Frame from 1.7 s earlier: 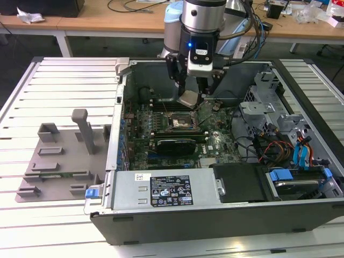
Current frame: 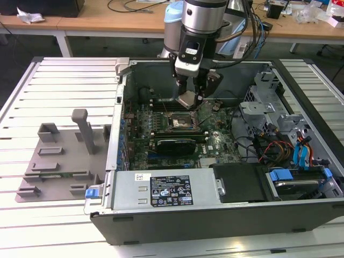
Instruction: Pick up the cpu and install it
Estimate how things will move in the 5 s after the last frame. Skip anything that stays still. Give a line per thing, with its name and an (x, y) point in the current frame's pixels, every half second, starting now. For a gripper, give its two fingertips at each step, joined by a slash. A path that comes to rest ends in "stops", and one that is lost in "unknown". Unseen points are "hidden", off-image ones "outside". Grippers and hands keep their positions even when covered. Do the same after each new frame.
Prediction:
gripper: (195, 109)/(182, 100) (194, 109)/(183, 100) (193, 110)/(183, 100) (193, 110)/(183, 99) (192, 110)/(183, 99) (192, 110)/(184, 99) (191, 110)/(184, 99) (190, 111)/(184, 99) stops

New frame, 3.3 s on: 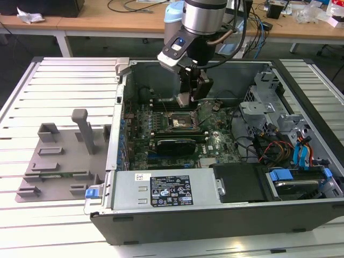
square silver CPU: (185, 99) (185, 99) (184, 99) (184, 99) (184, 100) (184, 102) (184, 104) (184, 105) (184, 106) stops
gripper: (191, 110)/(184, 99) (190, 111)/(184, 99) (189, 111)/(184, 99) (188, 111)/(185, 98) (188, 111)/(185, 99) (187, 114)/(185, 102) (187, 115)/(185, 103) (187, 116)/(185, 104) (187, 117)/(184, 105) stops

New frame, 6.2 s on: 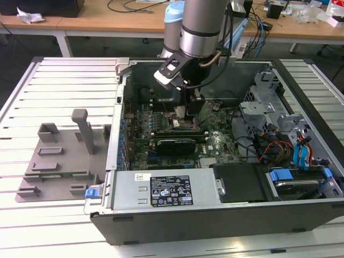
square silver CPU: (183, 112) (183, 113) (183, 114) (183, 114) (182, 116) (182, 117) stops
gripper: (187, 122)/(183, 111) (187, 124)/(183, 112) (187, 125)/(183, 113) (186, 124)/(182, 113) (185, 125)/(182, 114) (184, 126)/(182, 115) (183, 128)/(181, 117) stops

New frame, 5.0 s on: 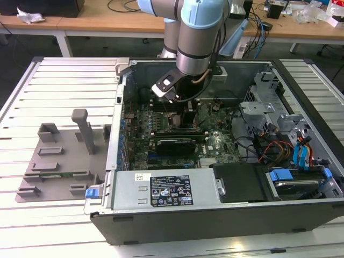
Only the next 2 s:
gripper: (183, 129)/(181, 117) (183, 128)/(181, 115) (184, 127)/(181, 114) (184, 115)/(183, 112) (184, 106)/(184, 106)

